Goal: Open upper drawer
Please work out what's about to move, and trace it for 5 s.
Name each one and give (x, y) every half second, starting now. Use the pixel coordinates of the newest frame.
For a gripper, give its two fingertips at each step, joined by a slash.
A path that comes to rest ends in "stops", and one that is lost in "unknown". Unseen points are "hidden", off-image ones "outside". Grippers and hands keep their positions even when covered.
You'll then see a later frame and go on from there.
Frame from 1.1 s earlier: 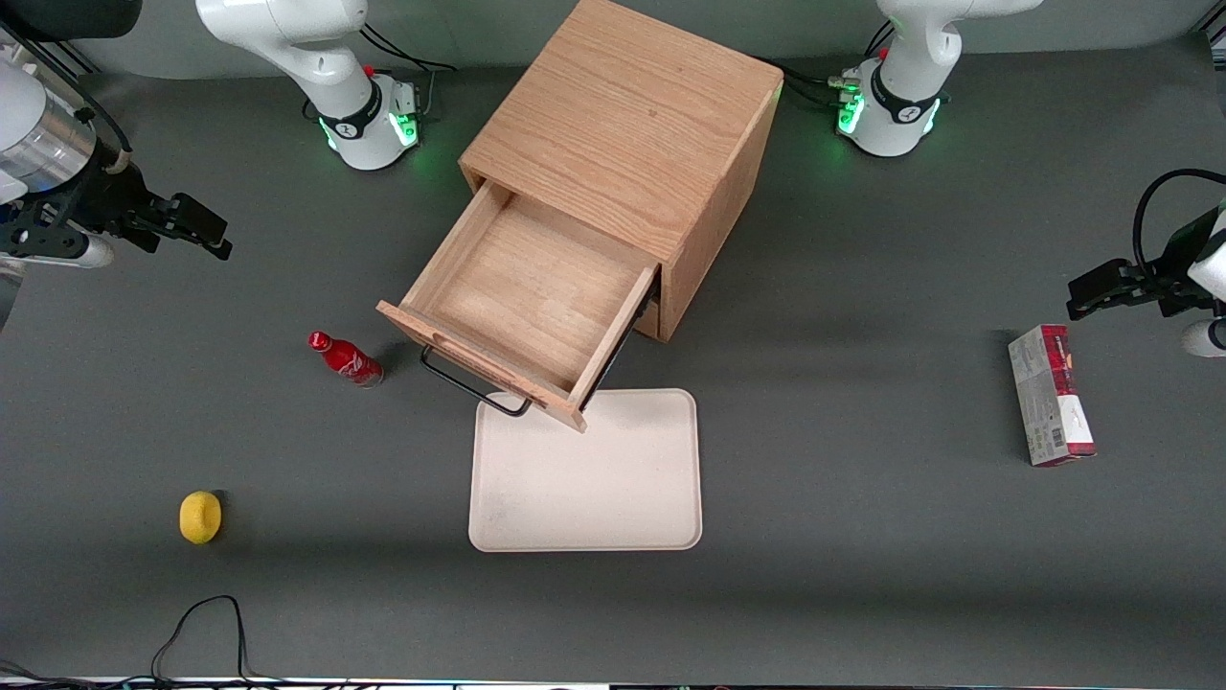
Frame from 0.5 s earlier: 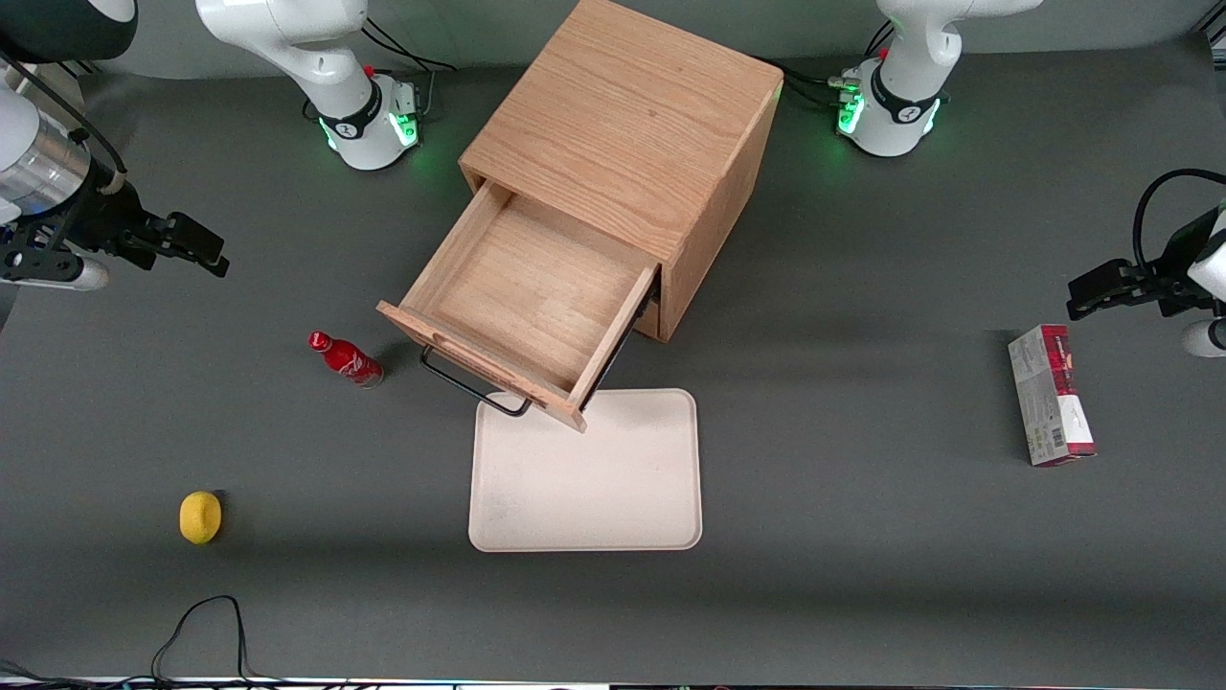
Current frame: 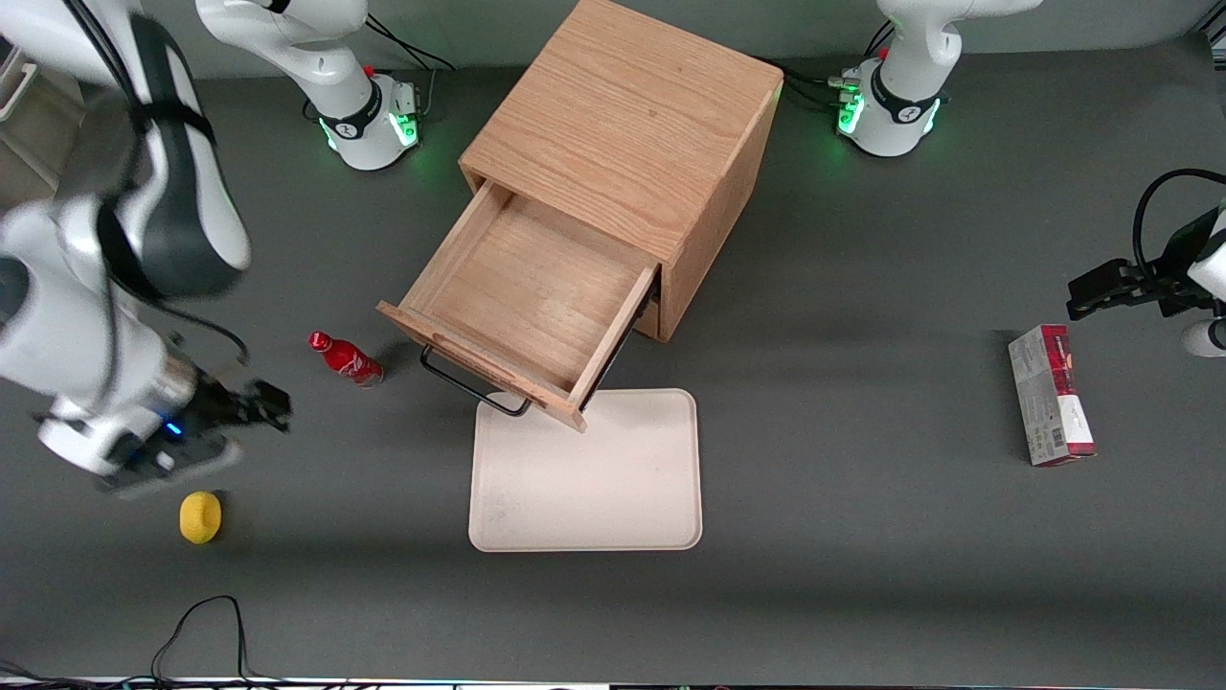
wooden upper drawer with black handle: (525, 297) (525, 297) (568, 224) (603, 163) (603, 163) (603, 163) (603, 163) (601, 167) (589, 190) (566, 229) (542, 269)
gripper: (213, 447)/(282, 425) (392, 477)/(447, 442) (487, 386)/(538, 355) (513, 326)/(564, 296) (481, 306)/(534, 270) (496, 284)/(534, 234) (514, 283)/(549, 233) (524, 298)/(556, 249) (495, 337)/(531, 289) (432, 388)/(478, 343) (358, 429)/(416, 388)

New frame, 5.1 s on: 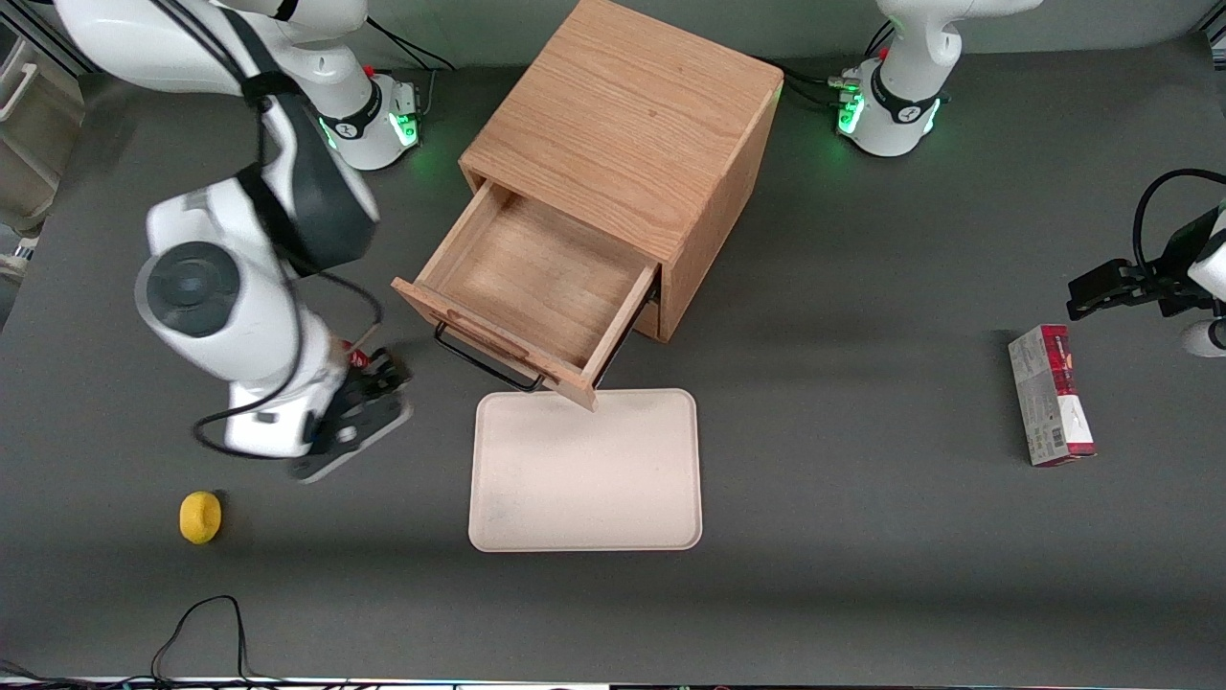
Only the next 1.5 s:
gripper: (329, 440)/(391, 400) (227, 402)/(308, 385) (201, 329)/(272, 333) (168, 265)/(237, 271)

